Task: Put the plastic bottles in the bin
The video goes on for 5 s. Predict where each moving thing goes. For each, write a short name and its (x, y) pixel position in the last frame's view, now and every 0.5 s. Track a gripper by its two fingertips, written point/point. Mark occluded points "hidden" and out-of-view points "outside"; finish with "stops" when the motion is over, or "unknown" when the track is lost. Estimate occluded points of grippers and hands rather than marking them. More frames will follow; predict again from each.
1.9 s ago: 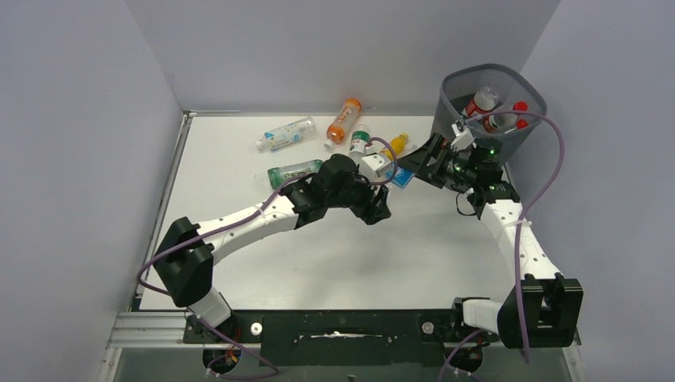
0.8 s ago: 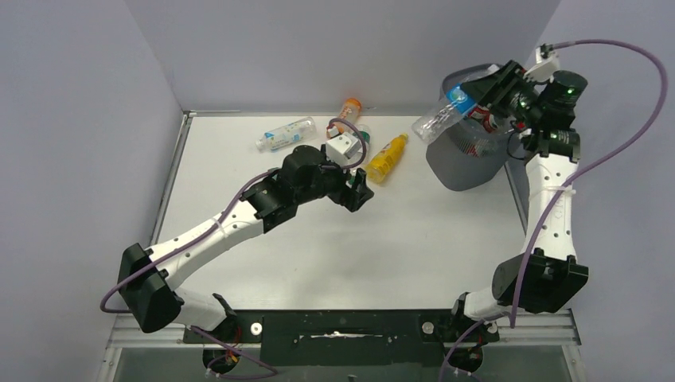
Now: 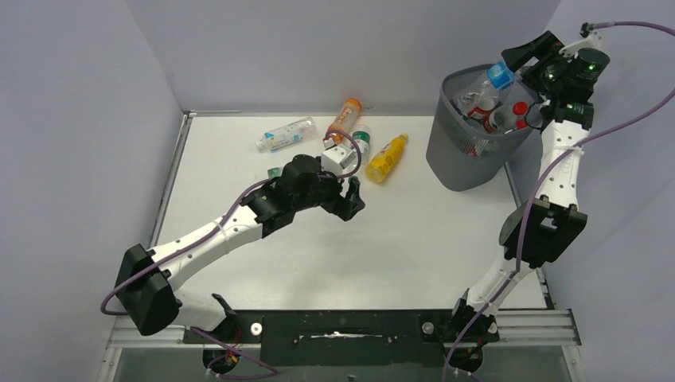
clear bottle with bright blue label: (488, 84) (485, 96) (482, 106) stops
robot's left gripper: (343, 189)/(363, 203) (349, 191)/(368, 204) (368, 169)/(388, 182) (366, 164)/(384, 177) (376, 152)/(393, 166) (378, 160)/(395, 174) (381, 166)/(394, 176) (363, 181)/(377, 190) (360, 172)/(375, 181) (365, 165)/(379, 176) (370, 164)/(383, 175)
robot's right gripper: (503, 51)/(520, 65) (497, 62)/(522, 77) (501, 84)/(529, 98) (481, 112)/(506, 124) (476, 117)/(501, 128) (472, 122)/(496, 133) (469, 128)/(492, 139) (453, 131)/(475, 141) (426, 140)/(443, 151) (402, 140)/(416, 151) (392, 141)/(404, 150)

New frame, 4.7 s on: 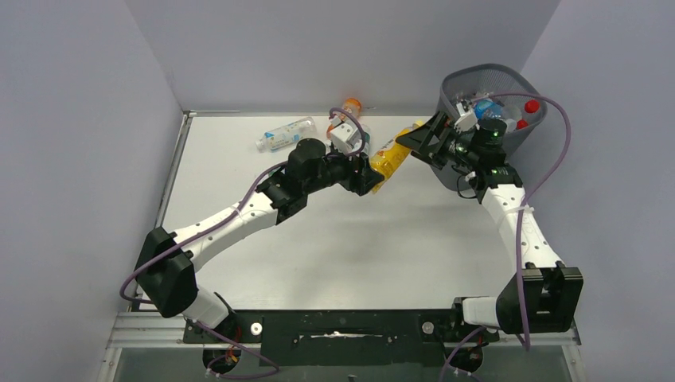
yellow bottle: (394, 153) (398, 147) (413, 132) (472, 83) (488, 78) (477, 84) (474, 106) (472, 113) stops
robot's left gripper: (368, 164)/(382, 175) (371, 165)/(384, 176) (358, 162)/(379, 176) (345, 156)/(368, 170) (340, 162)/(362, 175) (340, 162)/(362, 175) (341, 170)/(364, 181) (342, 175)/(364, 184) (346, 176)/(360, 181) stops
robot's right gripper: (396, 140)/(410, 151) (393, 143)/(400, 148) (423, 116)/(431, 122) (484, 64)/(494, 71) (502, 60)/(514, 68) (473, 64)/(497, 75) (511, 72)/(540, 88) (485, 99)/(510, 111) (463, 113)/(487, 121) (456, 120)/(480, 127) (449, 126)/(472, 133)

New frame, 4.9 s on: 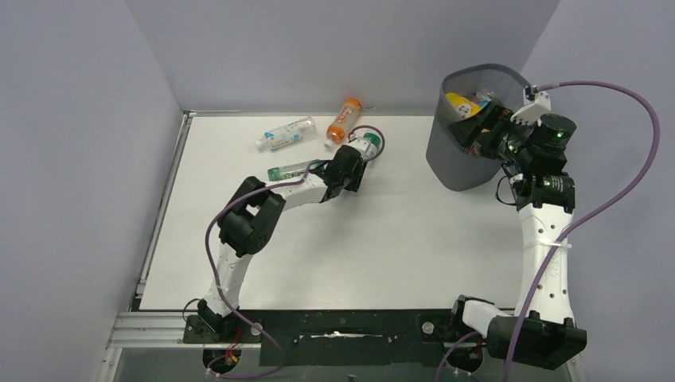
clear bottle with green cap and green-white label: (364, 152) (380, 152) (397, 151) (409, 149) (413, 149) (432, 135) (479, 97) (520, 74) (529, 78) (505, 87) (506, 94)
robot's left gripper: (350, 177)/(357, 180) (357, 170)/(363, 173) (373, 182)/(377, 186) (375, 180)/(378, 183) (378, 181)/(380, 184) (374, 173)/(380, 180) (340, 150)/(350, 156) (334, 153)/(344, 158) stops
robot's right gripper: (450, 126)/(473, 134) (437, 125)/(456, 134) (432, 123)/(448, 132) (432, 125)/(448, 134) (429, 126)/(439, 133) (443, 120)/(450, 126) (514, 64)/(528, 71) (563, 52)/(580, 65) (565, 66)/(580, 82) (519, 58)/(547, 76) (528, 55)/(560, 75)

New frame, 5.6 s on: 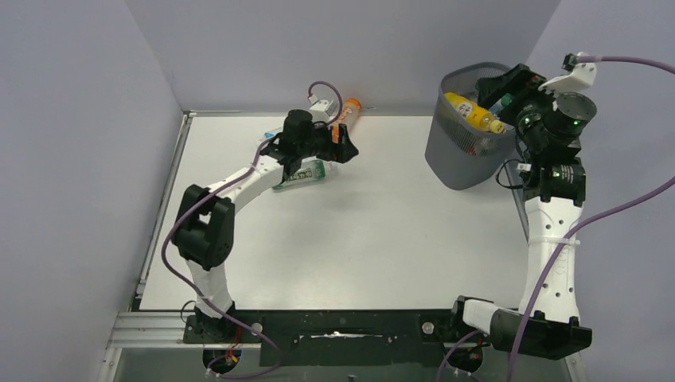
orange bottle: (344, 121) (344, 121) (344, 121) (344, 121) (344, 121) (343, 122) (342, 122) (344, 112) (361, 110) (384, 116) (406, 131)
robot's left gripper: (336, 146)/(356, 150) (326, 144)/(341, 148) (321, 146)/(336, 151) (317, 144)/(335, 151) (321, 140)/(333, 145) (325, 146)/(332, 148) (322, 150)/(328, 152) (323, 137)/(329, 139) (336, 145)/(342, 147) (354, 152)/(357, 153) (375, 169)/(376, 171)
robot's right gripper: (479, 80)/(509, 92) (437, 120)/(465, 127) (432, 133)/(460, 139) (430, 135)/(457, 141) (429, 136)/(456, 142) (428, 138)/(455, 144) (428, 138)/(454, 144) (425, 139)/(451, 145) (417, 135)/(441, 141) (430, 112)/(446, 119) (426, 107)/(439, 115)

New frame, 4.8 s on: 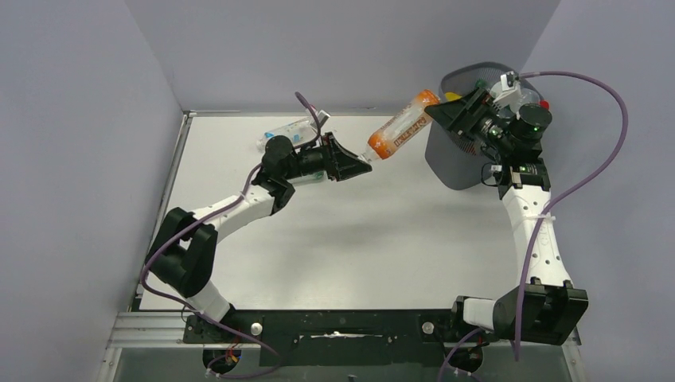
orange bottle: (402, 127) (415, 140) (417, 138) (450, 102) (480, 82) (501, 83) (504, 84) (494, 85) (493, 90) stops
robot's left gripper: (369, 164)/(371, 166) (381, 178)/(382, 180) (382, 175)/(384, 178) (351, 148)/(360, 151) (323, 147)/(337, 149) (318, 154)/(333, 156) (317, 155)/(333, 157) (316, 156)/(331, 158) (313, 160)/(330, 161) (297, 171)/(319, 170) (264, 167)/(288, 162)
robot's right gripper: (427, 108)/(440, 116) (426, 107)/(439, 115) (429, 109)/(437, 113) (465, 74)/(476, 79) (511, 54)/(529, 65) (530, 61)/(548, 76) (538, 60)/(557, 75) (514, 57)/(540, 75) (514, 61)/(546, 82) (502, 68)/(538, 85) (435, 119)/(465, 126)

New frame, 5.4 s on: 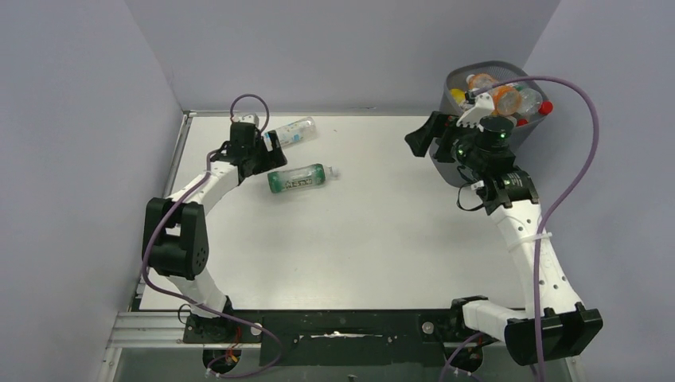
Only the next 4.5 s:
green tea bottle with white cap: (302, 178) (302, 177) (302, 176) (306, 174) (313, 172) stops
robot's left gripper: (261, 168)/(284, 161) (267, 178)/(289, 169) (269, 172)/(290, 164) (275, 166)/(296, 158) (287, 156)/(308, 151) (291, 147)/(312, 143) (295, 147)/(317, 145) (296, 146)/(318, 144) (302, 142)/(324, 141) (309, 140)/(331, 140)
robot's right gripper: (406, 137)/(434, 139) (358, 160)/(379, 160) (347, 165)/(364, 166) (339, 165)/(353, 164) (340, 175)/(352, 174) (338, 189)/(347, 186) (337, 197)/(350, 193) (346, 191)/(359, 186) (346, 181)/(358, 175) (344, 184)/(353, 179)

